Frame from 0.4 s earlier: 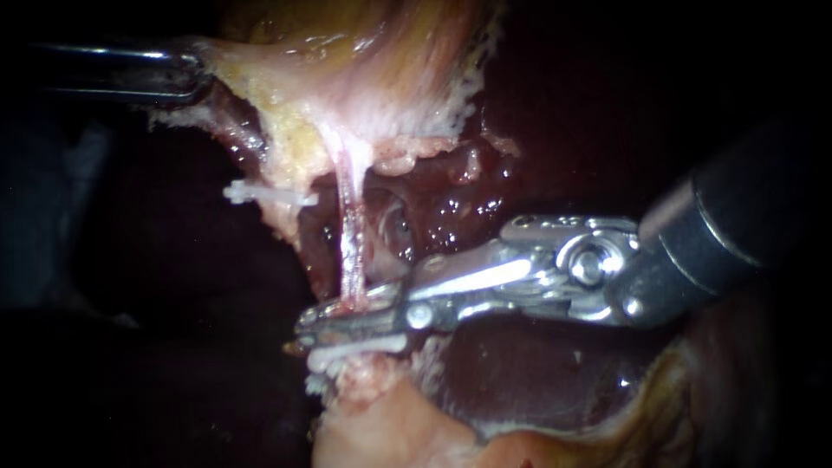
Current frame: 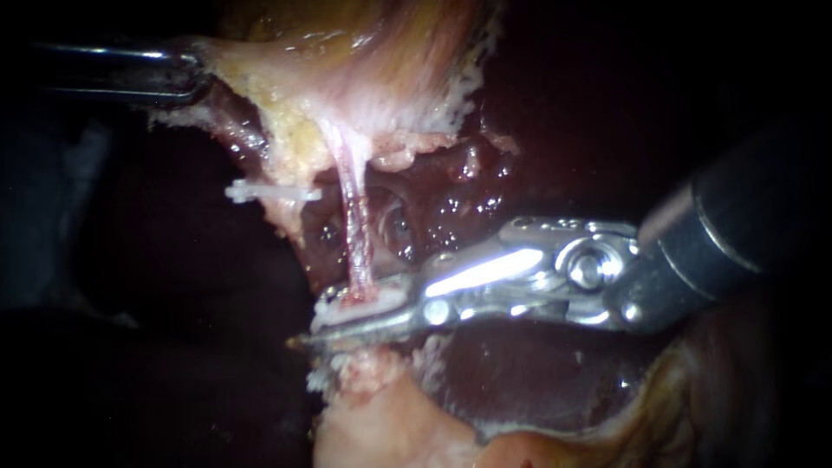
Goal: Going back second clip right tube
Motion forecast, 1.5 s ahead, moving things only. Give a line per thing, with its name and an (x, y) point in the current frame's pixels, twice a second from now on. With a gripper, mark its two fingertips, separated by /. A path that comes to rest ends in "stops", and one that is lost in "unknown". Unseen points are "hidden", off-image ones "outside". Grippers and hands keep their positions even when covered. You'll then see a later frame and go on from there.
white surgical clip: (359, 306) (355, 289) stops
right gripper: (321, 294)/(300, 343) (320, 277)/(307, 334) (391, 250)/(382, 321) (434, 234)/(428, 313)

